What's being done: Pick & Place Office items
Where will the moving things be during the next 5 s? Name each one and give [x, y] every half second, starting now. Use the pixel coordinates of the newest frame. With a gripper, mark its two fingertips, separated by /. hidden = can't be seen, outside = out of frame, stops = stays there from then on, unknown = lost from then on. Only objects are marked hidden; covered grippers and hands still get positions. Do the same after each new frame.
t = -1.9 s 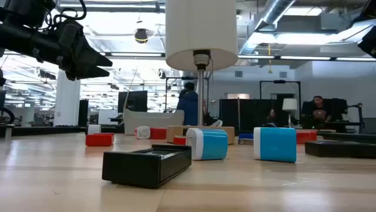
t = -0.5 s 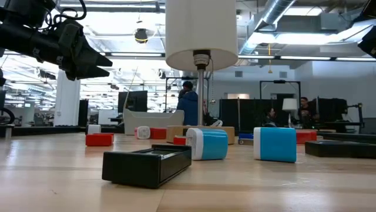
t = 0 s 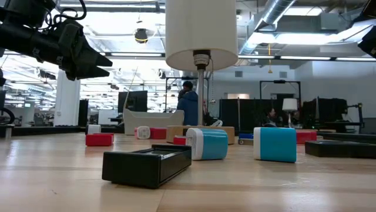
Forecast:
robot's left gripper: [109, 73]/[111, 65] [113, 62]/[114, 48] [116, 46]/[113, 24] [113, 16]/outside [114, 20]/outside [120, 27]/[115, 1] [121, 27]/[116, 1] [121, 19]/outside outside outside outside
robot's right gripper: [369, 33]/[365, 39] [369, 33]/[365, 39] [369, 33]/[365, 39] [369, 33]/[365, 39] [369, 33]/[365, 39] [369, 33]/[365, 39] [353, 7]/[349, 14] outside outside outside outside

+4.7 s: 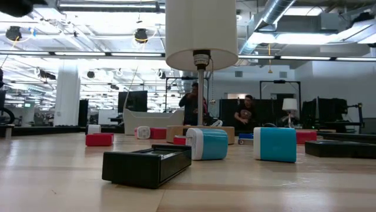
robot's right gripper: outside outside [300, 1]/[303, 10] [300, 70]/[302, 72] [298, 97]/[298, 94] [298, 107]/[305, 101] [307, 131]/[313, 121] [319, 147]/[315, 135] [315, 144]/[316, 136] [318, 142]/[320, 137] [323, 120]/[324, 119]

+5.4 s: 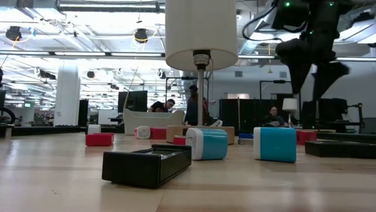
red charger block: [305, 137] [305, 137] [305, 137] [305, 137] [305, 137] [300, 126] [286, 100] hidden hidden hidden hidden
robot's right gripper: [294, 90]/[317, 97] [282, 85]/[320, 94] [273, 111]/[309, 120] [277, 127]/[314, 135] [285, 137]/[323, 145] [294, 138]/[317, 143] [274, 106]/[289, 112] [264, 24]/[274, 36] outside outside outside

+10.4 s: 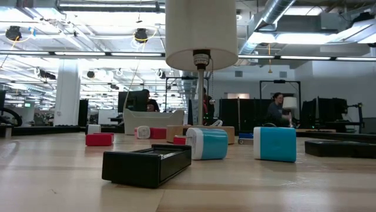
red charger block: hidden hidden hidden hidden hidden hidden [150, 61] [155, 78] [160, 101] [164, 109] [164, 109]
robot's left gripper: outside outside outside outside outside outside [146, 53]/[149, 50] [140, 89]/[142, 87] [154, 104]/[157, 102] [161, 108]/[164, 105] [159, 110]/[163, 107]

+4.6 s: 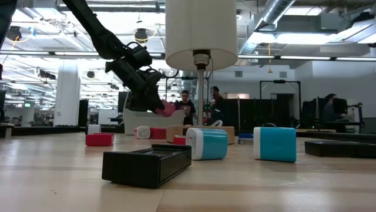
small white charger: [94, 130] [94, 130] [94, 130] [94, 130] [94, 130] [96, 130] [102, 131] [104, 131] [104, 131] [102, 128] [133, 73]
robot's left gripper: [160, 109]/[163, 106] [159, 110]/[163, 107] [155, 95]/[159, 91] [95, 84]/[95, 80] [85, 112]/[78, 111] [91, 127]/[89, 130] [94, 128]/[93, 129] [108, 109]/[102, 108] [110, 120]/[95, 124] [105, 131]/[96, 134] [137, 68]/[137, 67]

